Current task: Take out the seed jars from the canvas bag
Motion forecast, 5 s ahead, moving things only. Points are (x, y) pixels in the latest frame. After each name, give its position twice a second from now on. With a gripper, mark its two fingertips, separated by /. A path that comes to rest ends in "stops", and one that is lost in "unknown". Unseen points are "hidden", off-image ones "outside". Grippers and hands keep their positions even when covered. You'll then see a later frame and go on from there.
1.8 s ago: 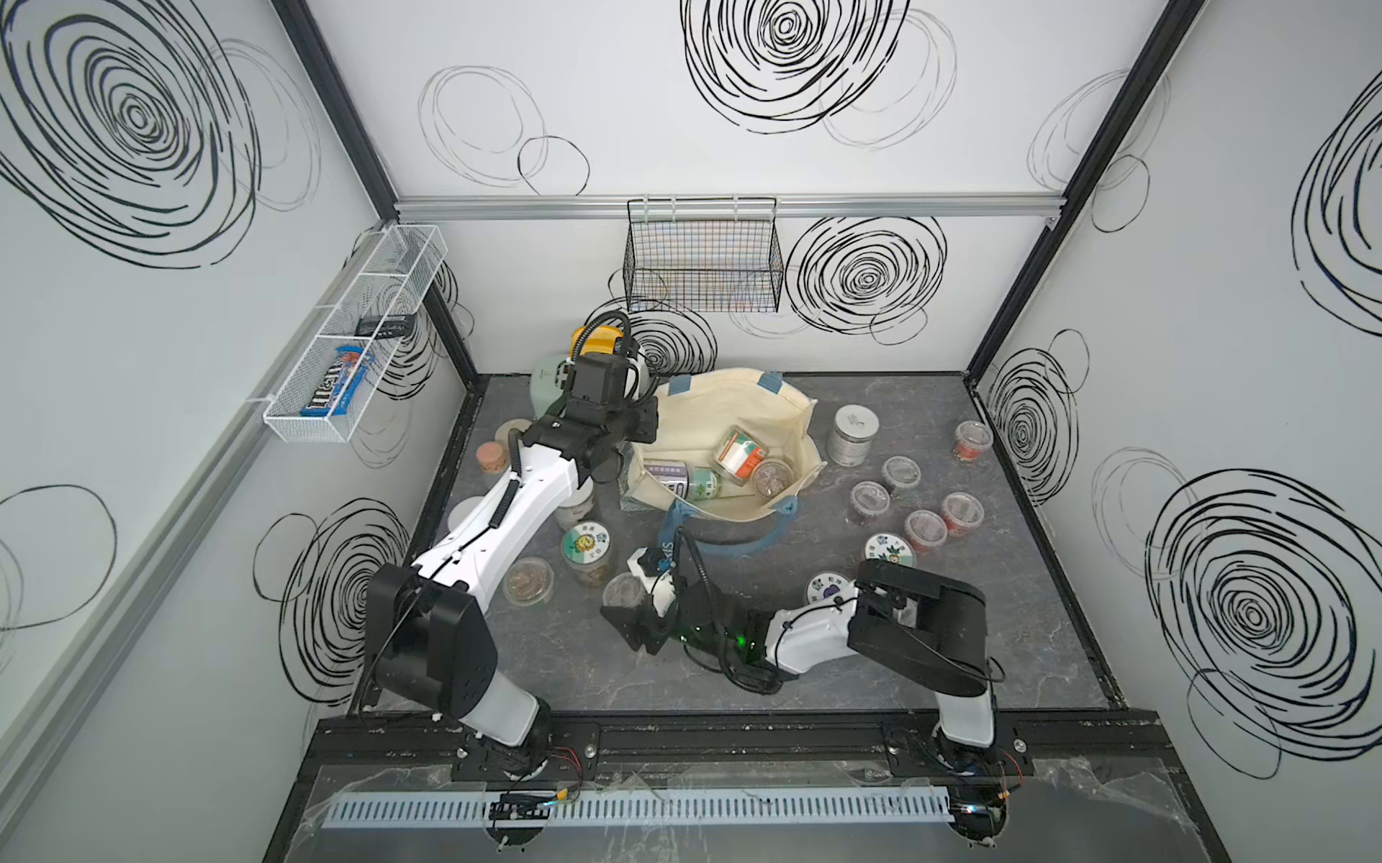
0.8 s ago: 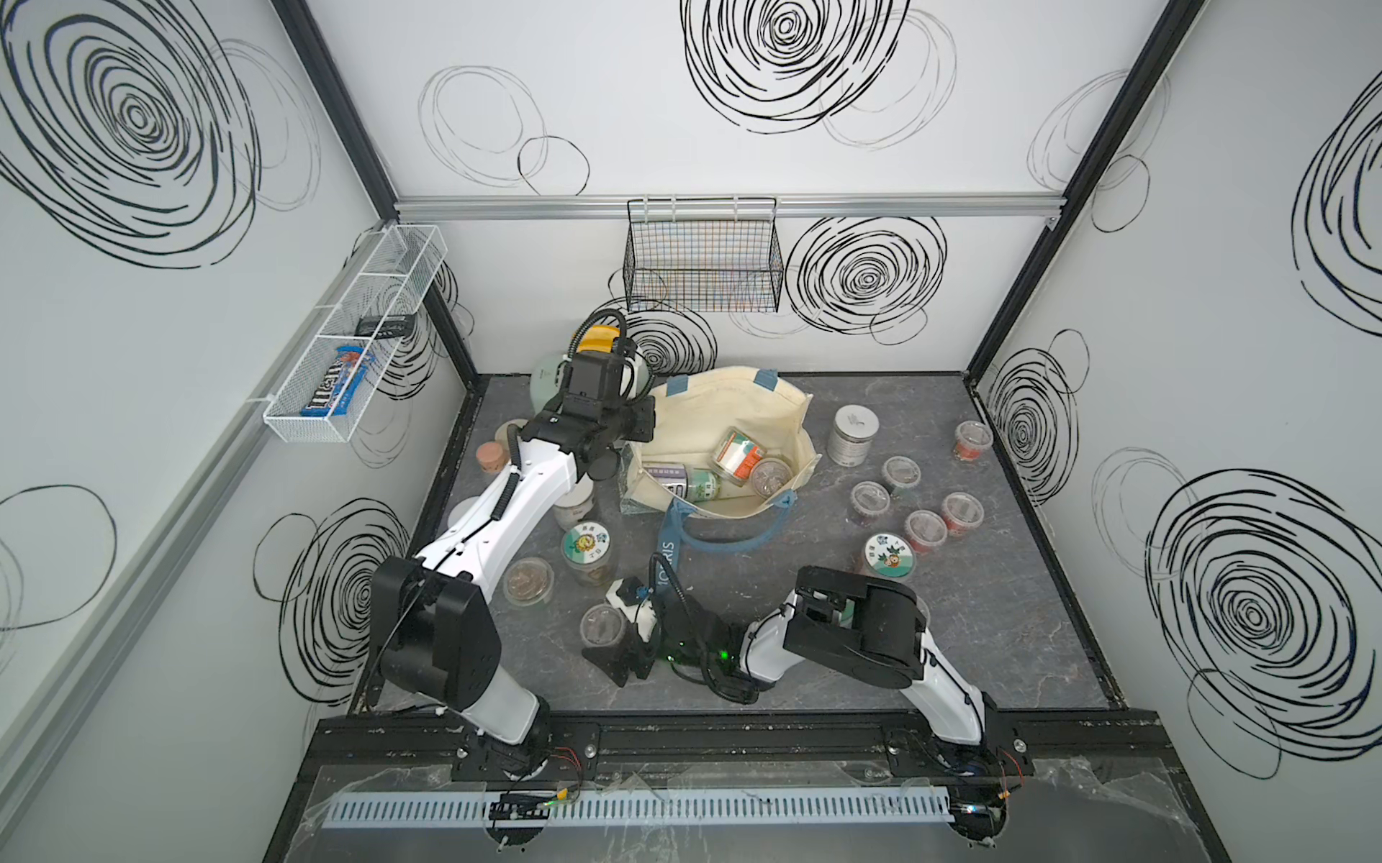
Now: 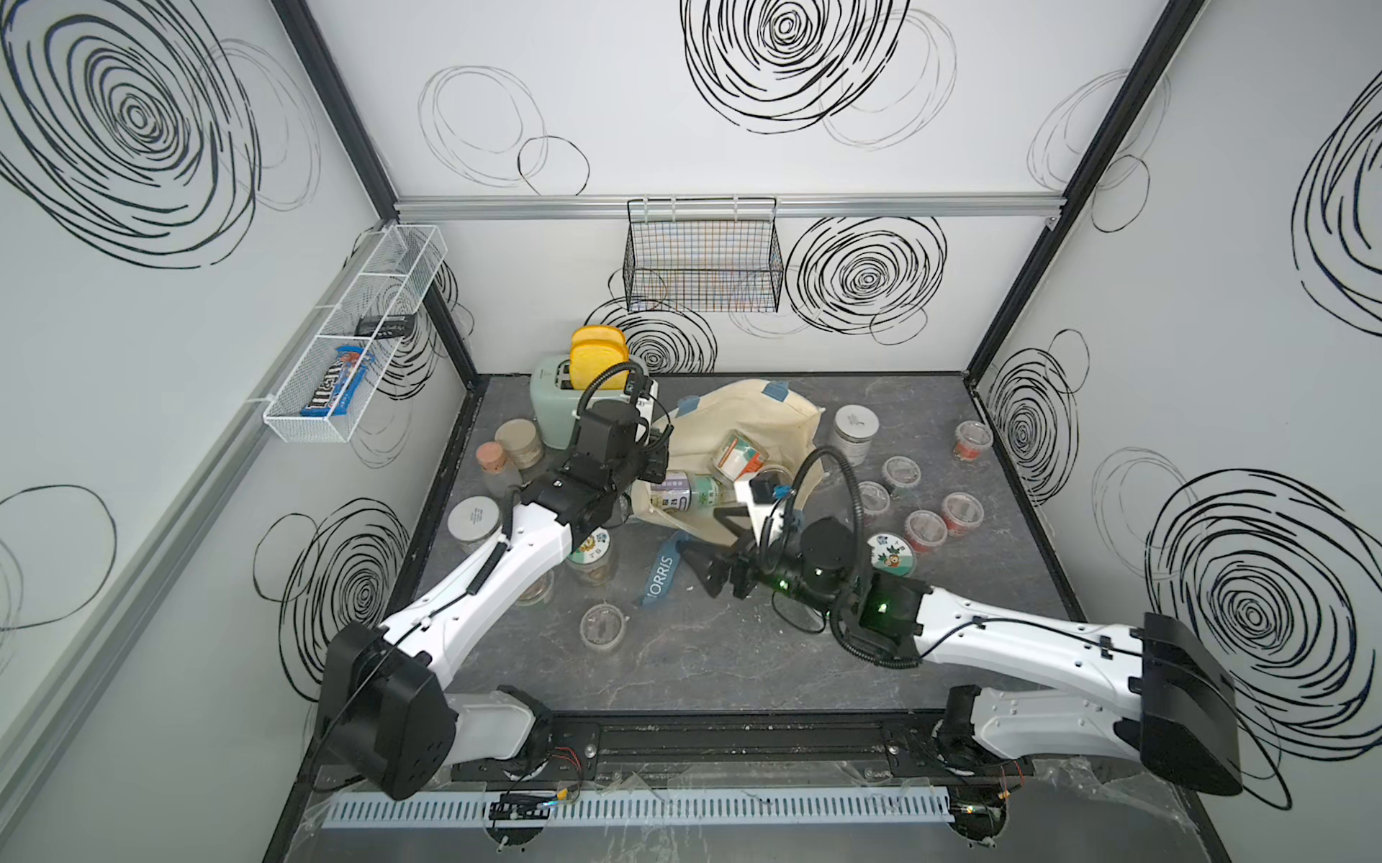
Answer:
robot's right gripper: (677, 545)/(714, 514) (712, 457)/(747, 459) (722, 453)/(767, 460) (721, 451)/(766, 435) (726, 472)/(765, 444) (728, 482)/(763, 450) (723, 488)/(757, 454) (707, 471)/(746, 447) (698, 452)/(742, 441) (711, 446)/(754, 449) (708, 431)/(742, 456)

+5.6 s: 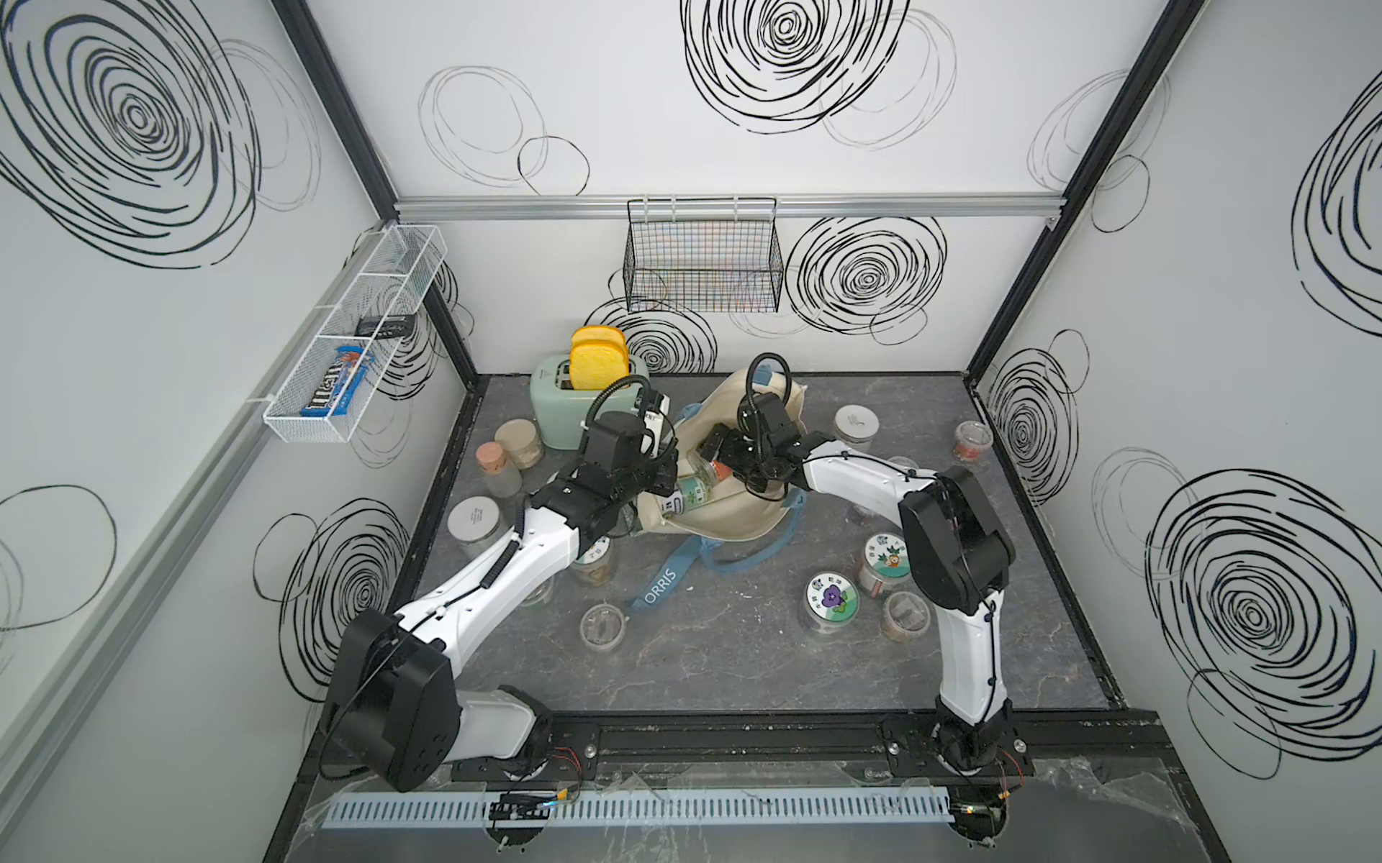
cream canvas bag with blue handles: (721, 460) (725, 457) (729, 456) (732, 455) (714, 448) (697, 440) stops
orange-label seed jar: (719, 466) (718, 460) (721, 458) (723, 455) (722, 423) (750, 398) (740, 409) (711, 430) (706, 433) (700, 438) (696, 445)
robot's left gripper: (673, 446)/(675, 446) (680, 449)/(682, 450) (678, 451)/(680, 452) (673, 447)/(675, 447) (647, 436)/(656, 437) (612, 395)/(658, 398) (677, 421)/(714, 447) (691, 436)/(733, 459) (679, 434)/(725, 453) stops
robot's right gripper: (701, 446)/(738, 471) (705, 428)/(730, 467) (706, 434)/(724, 471) (722, 430)/(737, 465) (718, 396)/(726, 434) (760, 358)/(755, 401) (744, 374)/(742, 416) (711, 397)/(714, 438) (705, 404)/(710, 445) (689, 416)/(693, 457) (691, 417)/(699, 466)

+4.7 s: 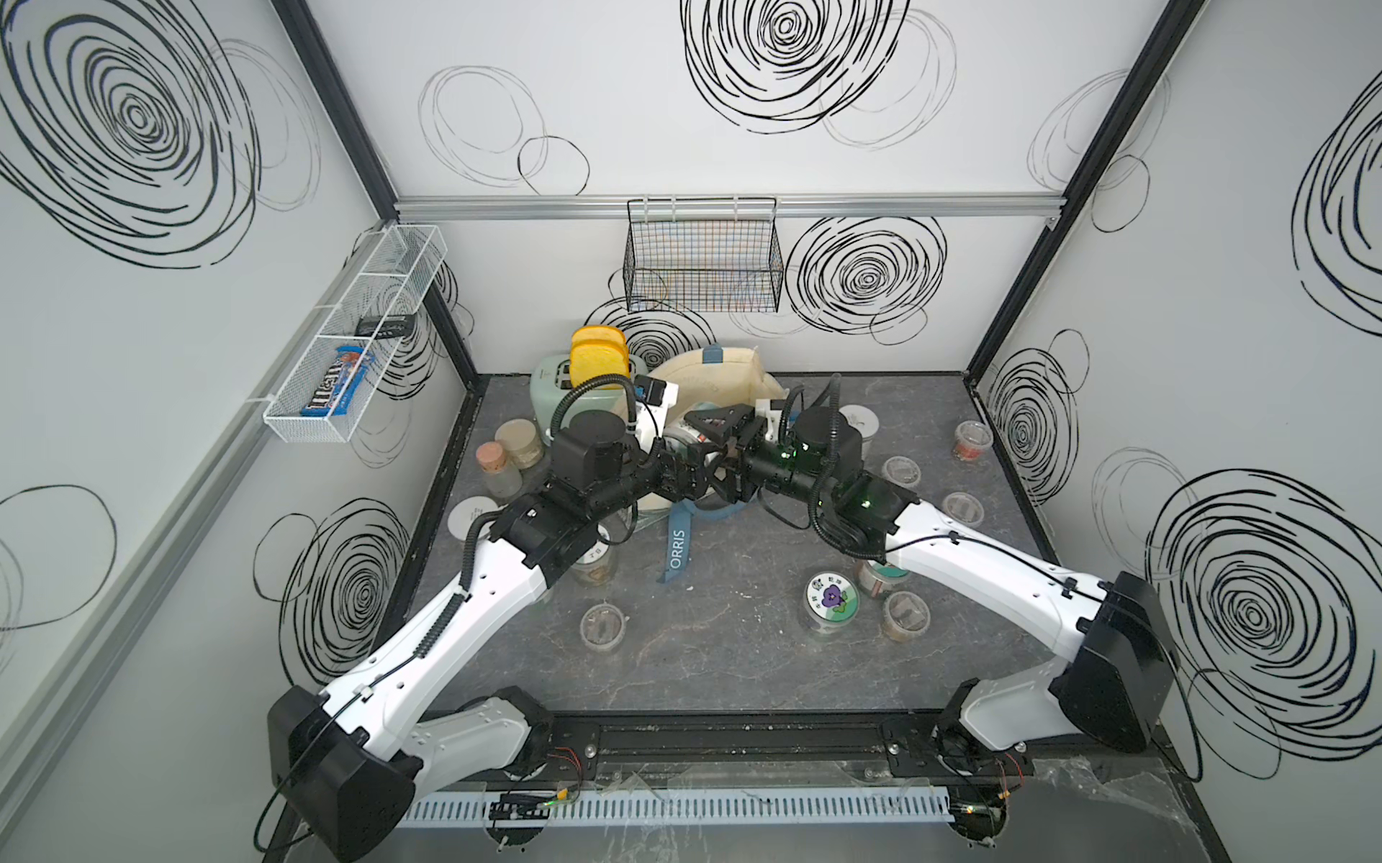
cream canvas bag with blue handles: (695, 431) (695, 431) (695, 431) (695, 431) (695, 431) (695, 431) (695, 431) (695, 435) (700, 444) (713, 461) (730, 479)
orange-label seed jar: (697, 440) (695, 449) (689, 578) (698, 620) (705, 644) stops
purple-label seed jar: hidden hidden hidden hidden hidden hidden hidden (661, 475) (663, 480) (672, 491) (685, 498)
robot's left gripper: (684, 433)/(724, 449) (677, 452)/(717, 467) (669, 563)/(711, 587) (687, 622)/(725, 654) (693, 624)/(735, 662) (702, 489)/(756, 516) (619, 394)/(672, 403) (616, 374)/(661, 383) (639, 380)/(688, 397) (679, 414)/(687, 418) (708, 436)/(711, 438)
robot's right gripper: (689, 416)/(693, 457) (738, 418)/(747, 464) (857, 441)/(874, 478) (850, 451)/(871, 488) (849, 459)/(870, 495) (839, 458)/(862, 493) (737, 415)/(762, 430) (696, 426)/(722, 437) (723, 477)/(751, 487) (732, 491)/(761, 500) (736, 465)/(766, 469)

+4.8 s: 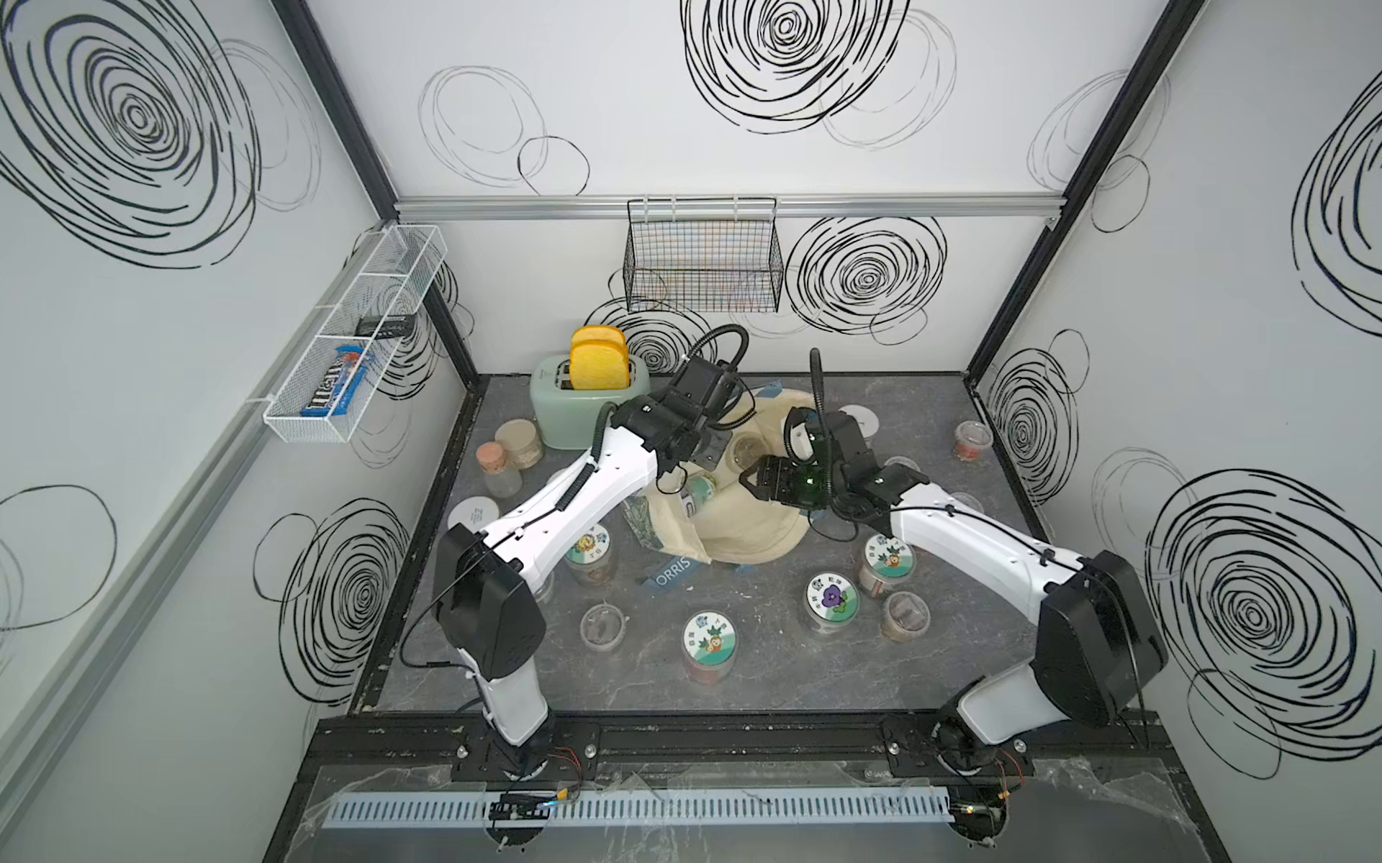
cream canvas bag with blue handles: (728, 477) (730, 476) (734, 473) (736, 471) (739, 469) (743, 468) (744, 464) (733, 456) (697, 462) stops
small clear jar of tan seeds: (749, 453) (751, 454) (749, 454) (746, 453) (747, 449) (751, 441) (767, 420) (807, 429) (825, 481) (812, 496) (801, 506)
green-label seed jar: (697, 490) (702, 490) (707, 491) (710, 492) (712, 493) (716, 494) (722, 490) (704, 480) (652, 464) (661, 444) (668, 454)
purple-label seed jar: (682, 498) hidden hidden hidden hidden hidden (703, 498) (687, 487) (635, 470) stops
robot's left gripper: (702, 430)/(706, 432) (711, 435)/(715, 437) (714, 430)/(718, 431) (717, 432)/(721, 433) (721, 434)/(725, 436) (720, 435)/(723, 436) (701, 426)/(705, 428) (669, 417)/(673, 417) (639, 394)/(643, 394) (638, 375)/(642, 376) (644, 388)/(649, 389)
robot's right gripper: (739, 479)/(769, 486) (740, 458)/(774, 464) (736, 454)/(777, 464) (732, 447)/(775, 458) (735, 440)/(775, 453) (738, 443)/(771, 453) (749, 405)/(784, 417) (796, 413)/(827, 424) (813, 469)/(848, 480) (791, 488)/(830, 497) (772, 499)/(818, 508)

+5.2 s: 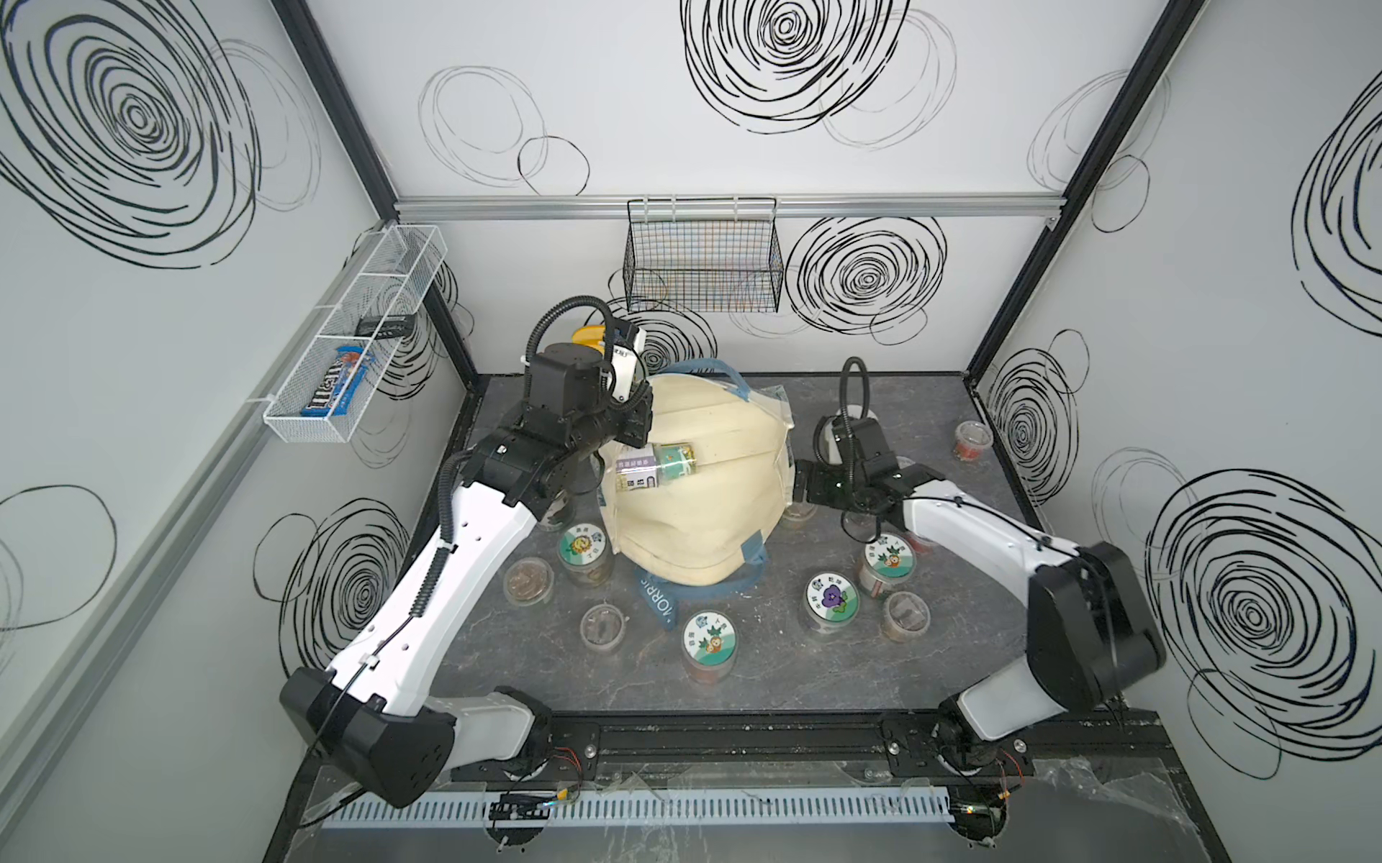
cream canvas bag with blue handles: (693, 477) (698, 482) (702, 488) (708, 494) (712, 498) (711, 498) (703, 485) (681, 440) (659, 396) (553, 368) (563, 383)
green-label seed jar: (672, 462) (680, 473) (688, 484) (691, 493) (691, 498) (691, 498) (703, 487) (759, 475) (815, 463) (806, 471) (715, 477)
purple-label seed jar: (639, 470) (647, 480) (654, 489) (658, 496) (659, 501) (657, 501) (652, 485) (626, 443) (600, 400) (500, 386) (522, 409)
robot's left gripper: (649, 389)/(653, 390) (666, 403)/(670, 405) (668, 407)/(672, 408) (675, 409)/(678, 411) (681, 411)/(683, 413) (679, 411)/(682, 412) (667, 398)/(670, 400) (653, 351)/(657, 351) (598, 310)/(602, 309) (461, 265)/(465, 263) (469, 284)/(473, 282)
robot's right gripper: (786, 481)/(832, 489) (778, 450)/(823, 422) (691, 519)/(708, 464) (693, 521)/(700, 473) (694, 517)/(698, 468) (691, 508)/(694, 474) (698, 493)/(706, 463) (723, 473)/(744, 439) (791, 473)/(822, 438) (781, 484)/(810, 456) (688, 489)/(709, 469)

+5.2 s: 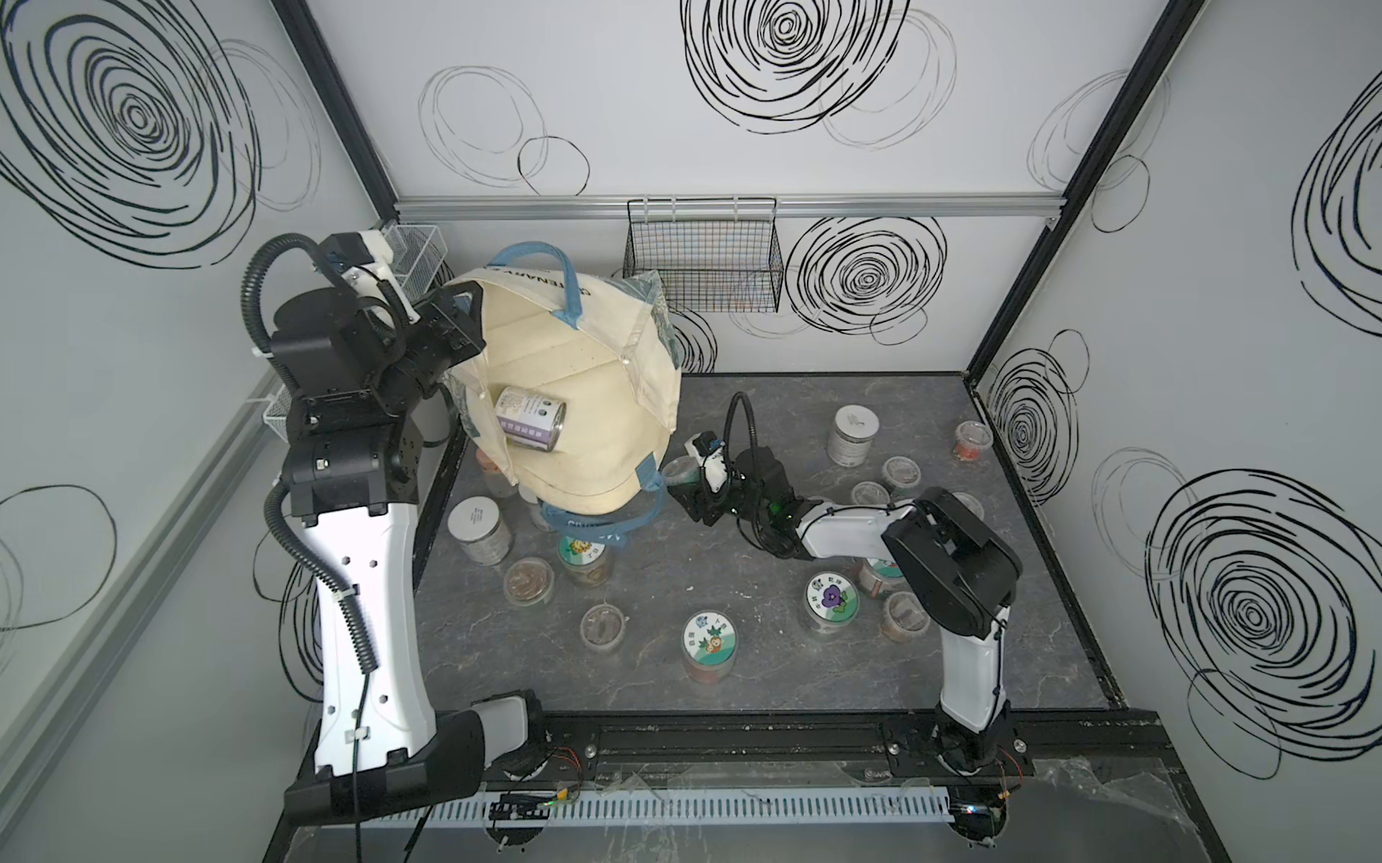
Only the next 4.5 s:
cream canvas bag with blue handles: (566, 388) (568, 397) (568, 399) (572, 399) (535, 387) (522, 391) (517, 395) (520, 400) (526, 403) (538, 403)
green-label seed jar: (685, 479) (672, 498) stops
purple-label seed jar: (529, 416) (531, 421) (529, 421) (533, 421) (500, 413) (485, 417) (481, 421) (485, 425) (491, 429) (503, 427)
robot's left gripper: (475, 294)/(478, 292) (485, 300)/(489, 298) (486, 299)/(490, 298) (487, 301)/(490, 299) (419, 288)/(423, 286) (414, 293)/(417, 291) (417, 296)/(421, 294) (421, 301)/(425, 299) (433, 307)/(437, 305) (451, 306)/(455, 304)
robot's right gripper: (669, 488)/(690, 469) (655, 498)/(676, 480) (646, 516)/(671, 495) (647, 527)/(682, 497) (633, 492)/(671, 463) (639, 506)/(676, 481) (637, 513)/(673, 489) (645, 515)/(672, 498) (644, 508)/(669, 493) (636, 496)/(661, 478)

